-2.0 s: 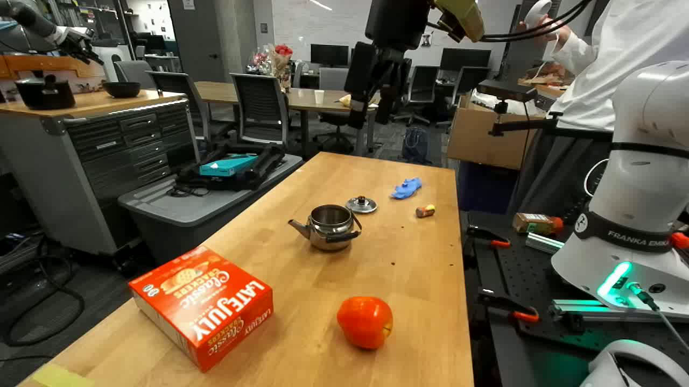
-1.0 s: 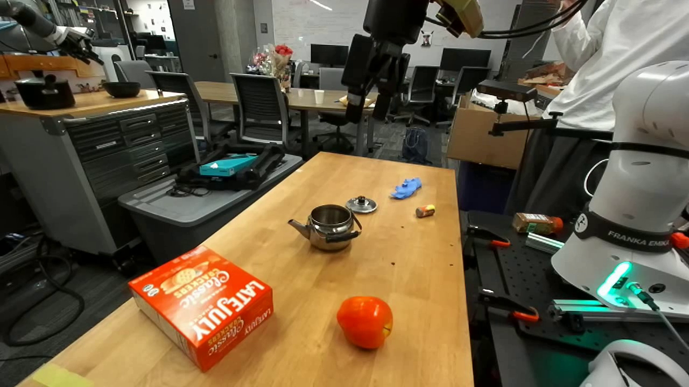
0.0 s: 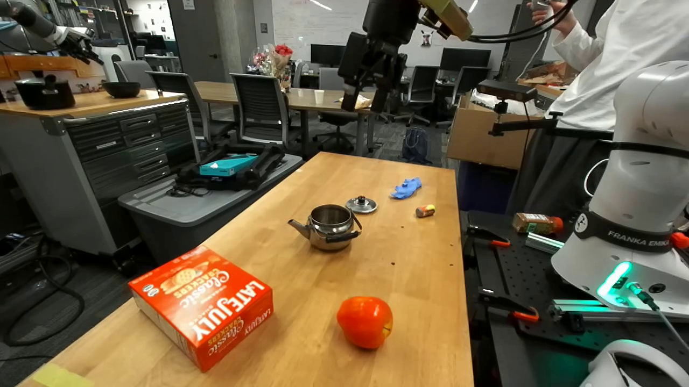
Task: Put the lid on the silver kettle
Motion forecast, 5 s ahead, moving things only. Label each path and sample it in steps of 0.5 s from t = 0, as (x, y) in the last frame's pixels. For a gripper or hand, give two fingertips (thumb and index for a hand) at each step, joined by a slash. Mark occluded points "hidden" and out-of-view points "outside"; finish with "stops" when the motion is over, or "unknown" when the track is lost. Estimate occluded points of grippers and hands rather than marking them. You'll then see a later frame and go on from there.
human hand: (549, 3)/(531, 5) (541, 27)/(527, 31) (532, 52)/(523, 57) (525, 75)/(519, 82) (533, 80)/(526, 88) (541, 86)/(532, 95) (546, 95)/(538, 103) (549, 104)/(543, 112) (554, 106)/(546, 114) (558, 108)/(550, 117) (555, 96)/(545, 104)
gripper: (374, 111)/(348, 110) (379, 107)/(352, 105) (377, 113)/(349, 111) (360, 123)/(332, 120) (352, 139)/(325, 137) (356, 151)/(329, 151) (360, 164)/(334, 166) (364, 175)/(339, 179) (367, 183)/(342, 187) (372, 191)/(347, 197) (368, 198)/(353, 203)

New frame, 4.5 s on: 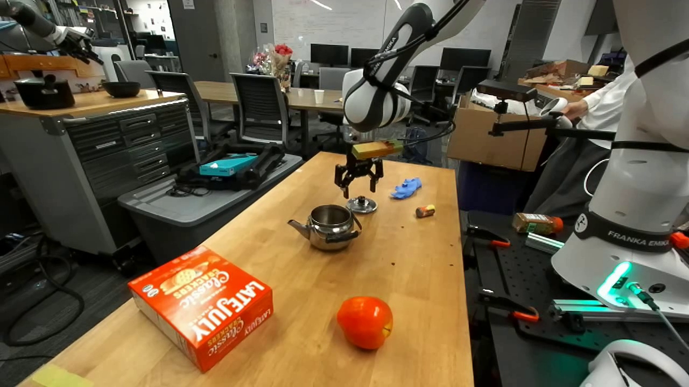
silver lid with black knob: (362, 204) (356, 200) (350, 197) (344, 192) (334, 183) (334, 192) (334, 201) (334, 208) stops
human hand: (559, 109)/(550, 117) (555, 95)/(545, 103) (552, 82)/(539, 90) (548, 70)/(534, 78) (541, 63)/(526, 75) (549, 59)/(532, 71) (556, 54)/(537, 66) (562, 52)/(541, 64) (562, 60)/(541, 72) (561, 63)/(540, 75) (558, 57)/(532, 71)
gripper: (372, 192)/(348, 198) (368, 198)/(353, 203) (357, 197)/(350, 199) (347, 185)/(340, 187) (337, 176)/(330, 179) (331, 185)/(324, 188) (336, 195)/(330, 199) (334, 200)/(329, 205) (332, 197)/(327, 202) (337, 200)/(333, 206) (332, 202)/(327, 206)

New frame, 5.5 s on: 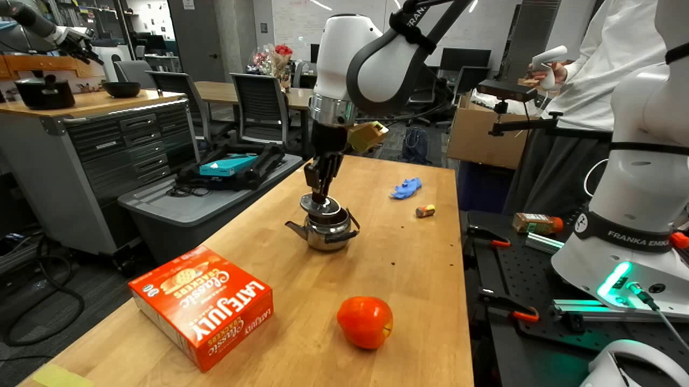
silver lid with black knob: (320, 204) (326, 207) (332, 209) (332, 209) (331, 209) (331, 209) (331, 211) stops
human hand: (553, 65)/(531, 73) (558, 71)/(534, 80) (561, 71)/(539, 80) (562, 61)/(540, 71) (561, 62)/(539, 71) (561, 62)/(539, 72) (560, 65)/(538, 75) (560, 71)/(535, 79) (558, 65)/(532, 73) (548, 35)/(523, 37) (545, 6)/(521, 9)
gripper: (322, 196)/(317, 200) (328, 198)/(323, 203) (333, 201)/(328, 206) (332, 201)/(328, 206) (331, 201)/(327, 207) (330, 199)/(327, 206) (329, 202)/(326, 208) (331, 206)/(328, 212) (334, 206)/(330, 213) (334, 195)/(322, 209) (323, 153)/(307, 163)

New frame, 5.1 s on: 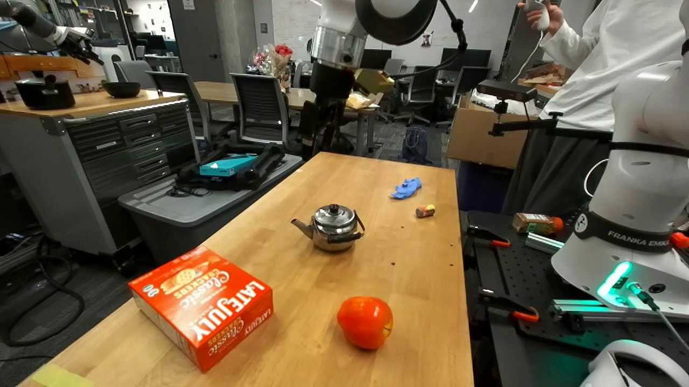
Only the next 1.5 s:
human hand: (545, 2)/(521, 5) (553, 2)/(535, 4) (562, 1)/(549, 3) (567, 1)/(559, 2)
gripper: (325, 147)/(308, 157) (348, 121)/(332, 128) (383, 115)/(371, 123) (410, 111)/(400, 122)

